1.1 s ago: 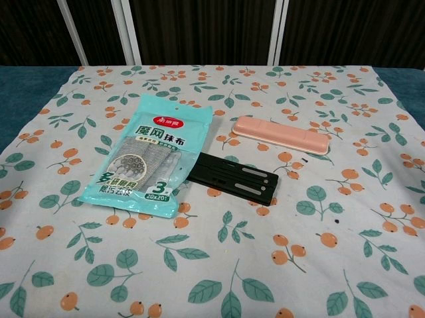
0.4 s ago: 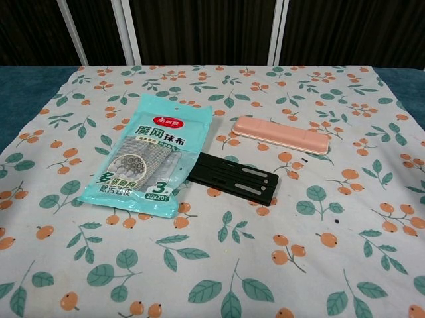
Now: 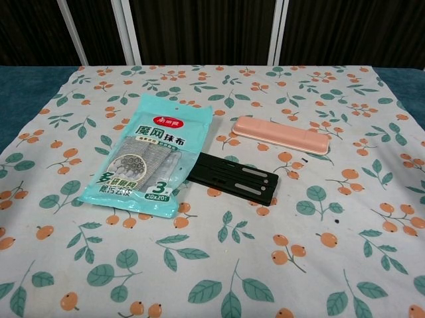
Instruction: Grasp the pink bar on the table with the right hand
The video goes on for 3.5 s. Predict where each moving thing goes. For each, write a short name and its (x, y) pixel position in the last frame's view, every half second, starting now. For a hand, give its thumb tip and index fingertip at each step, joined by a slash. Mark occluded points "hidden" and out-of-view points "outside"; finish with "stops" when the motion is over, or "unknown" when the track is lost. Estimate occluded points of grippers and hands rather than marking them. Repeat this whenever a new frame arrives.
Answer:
pink bar-shaped case: (281, 135) (281, 135) (281, 135) (281, 135) (281, 135) (279, 136) (276, 125) (275, 112)
right robot hand: outside (420, 142)/(400, 76) (325, 136)/(313, 91) (292, 139)/(284, 104) (289, 144)/(283, 121) (282, 147)/(278, 123) (279, 136)/(277, 114) (277, 122)/(278, 100)

